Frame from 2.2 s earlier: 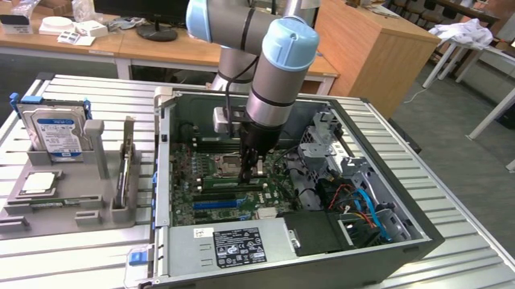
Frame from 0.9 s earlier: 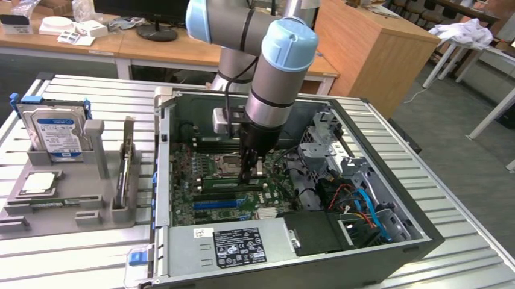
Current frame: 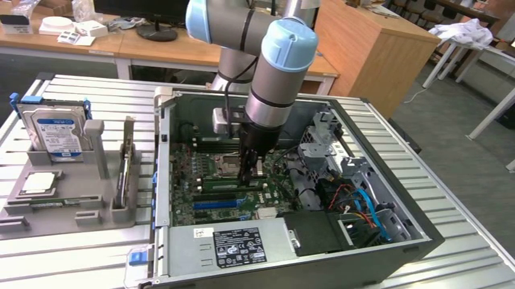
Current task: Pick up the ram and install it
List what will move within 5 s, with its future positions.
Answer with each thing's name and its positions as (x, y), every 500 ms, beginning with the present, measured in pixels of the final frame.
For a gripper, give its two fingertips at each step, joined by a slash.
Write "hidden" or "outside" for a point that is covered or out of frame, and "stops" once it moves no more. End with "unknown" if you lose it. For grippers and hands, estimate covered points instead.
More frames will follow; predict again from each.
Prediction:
black robot gripper: (243, 185)/(243, 177) (243, 185)/(243, 177) (244, 183)/(243, 175) (245, 180)/(244, 172) (246, 176)/(245, 168) (248, 171)/(247, 163) (250, 166)/(249, 158) (252, 161)/(251, 153) (253, 157)/(252, 149) (254, 153)/(253, 145) (255, 149)/(254, 141)

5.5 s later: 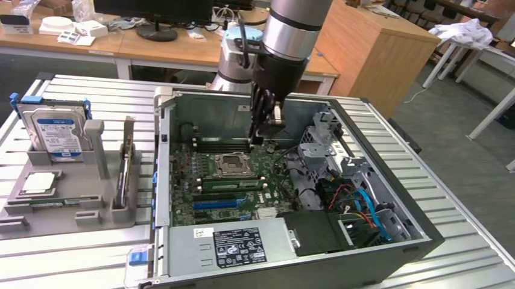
black robot gripper: (256, 144)/(255, 137) (256, 144)/(255, 136) (256, 144)/(255, 136) (256, 143)/(255, 137) (256, 141)/(256, 139) (256, 141)/(256, 139) (257, 141)/(257, 139) (259, 141)/(259, 139) (261, 141)/(261, 139) (263, 141)/(263, 139) (266, 141)/(266, 139)

